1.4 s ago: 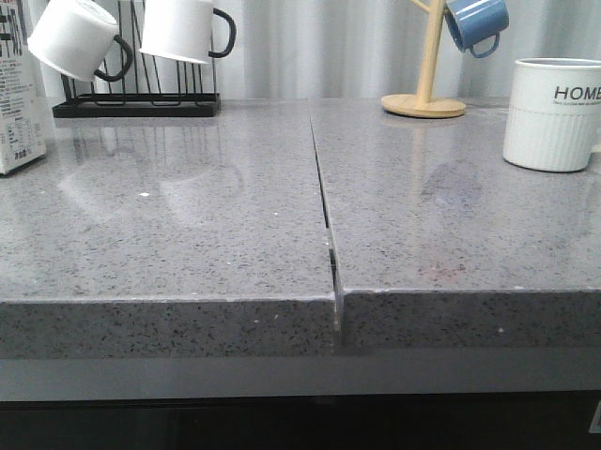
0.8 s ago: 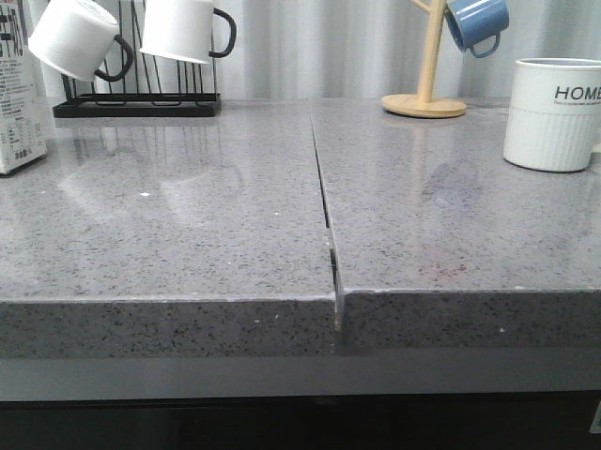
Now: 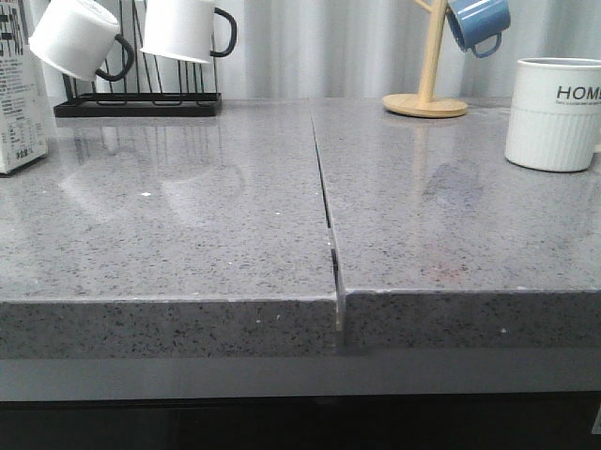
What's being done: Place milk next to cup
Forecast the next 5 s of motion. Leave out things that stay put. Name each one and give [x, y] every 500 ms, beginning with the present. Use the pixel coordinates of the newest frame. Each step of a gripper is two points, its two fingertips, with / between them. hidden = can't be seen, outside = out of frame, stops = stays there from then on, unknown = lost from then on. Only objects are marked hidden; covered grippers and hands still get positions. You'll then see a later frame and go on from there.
white HOME mug: [555, 114] [555, 114] [555, 114] [542, 108] [508, 92] [468, 83] [398, 102] [356, 116] stops
robot's right gripper: outside outside outside outside outside [487, 104]/[492, 104] [401, 122]/[406, 122] [387, 132]/[410, 132] [424, 127]/[455, 126] [549, 21]/[549, 21] outside

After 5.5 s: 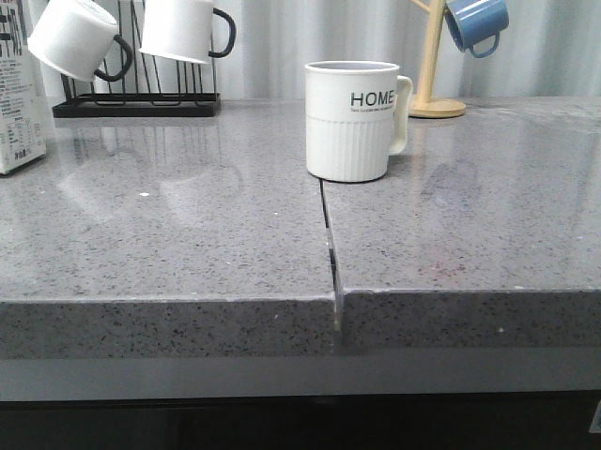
blue and white milk carton: [15, 86] [15, 86] [15, 86] [15, 86] [15, 86] [15, 86] [15, 86] [12, 84] [19, 77] [45, 70] [118, 77]

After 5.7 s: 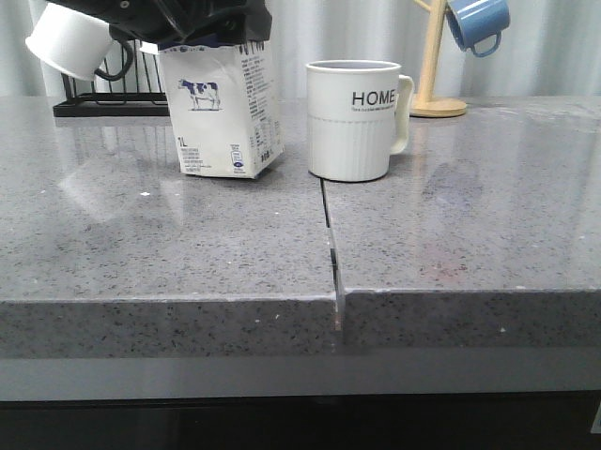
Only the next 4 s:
blue and white milk carton: [221, 86] [231, 85] stops
robot's left gripper: [197, 0]/outside outside outside outside stops

